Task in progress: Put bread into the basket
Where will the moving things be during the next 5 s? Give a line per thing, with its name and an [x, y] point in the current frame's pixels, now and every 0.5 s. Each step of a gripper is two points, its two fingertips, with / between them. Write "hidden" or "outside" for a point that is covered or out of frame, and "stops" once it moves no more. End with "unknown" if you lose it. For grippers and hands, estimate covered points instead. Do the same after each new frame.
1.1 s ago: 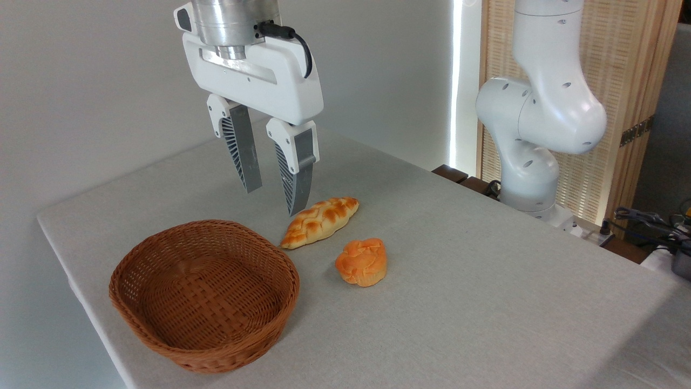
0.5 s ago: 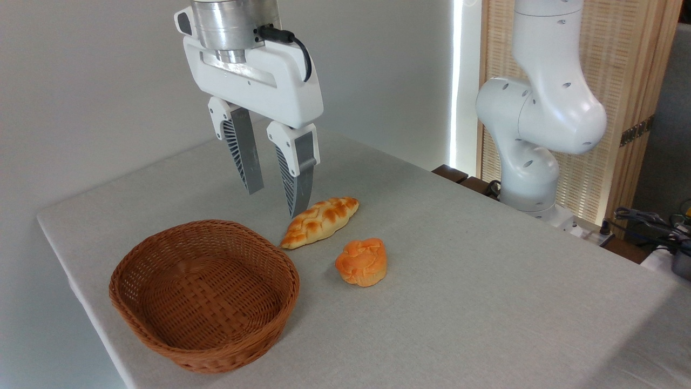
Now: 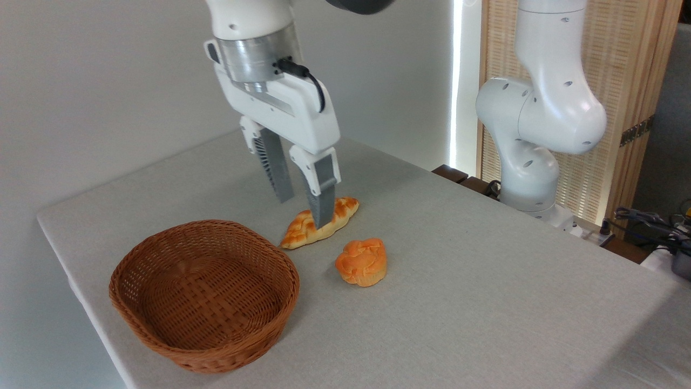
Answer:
round orange bread bun: [362, 263] [362, 263] [362, 263] [361, 262] [361, 262] [357, 257] [337, 232] [301, 222] [219, 267] [217, 298] [226, 311]
white robot gripper with gray fingers: [285, 201]/[322, 227] [312, 215]/[342, 242] [338, 229]/[363, 258] [352, 239]/[371, 265] [357, 247]/[371, 267] [358, 249]/[367, 262] [338, 222]/[347, 234] [304, 210]/[311, 222] [225, 255]/[229, 271] [222, 282]/[225, 302] [230, 273]/[235, 308]

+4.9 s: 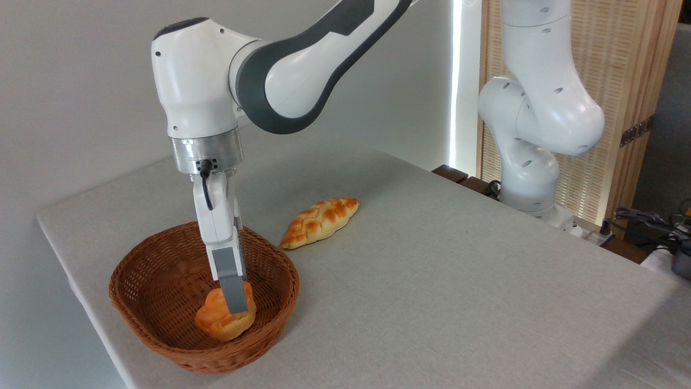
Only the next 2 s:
white robot gripper with gray fingers: [232, 277]/[238, 312] [219, 256]/[222, 290] [252, 198]/[280, 227] [250, 190]/[286, 219] [263, 192]/[302, 218]

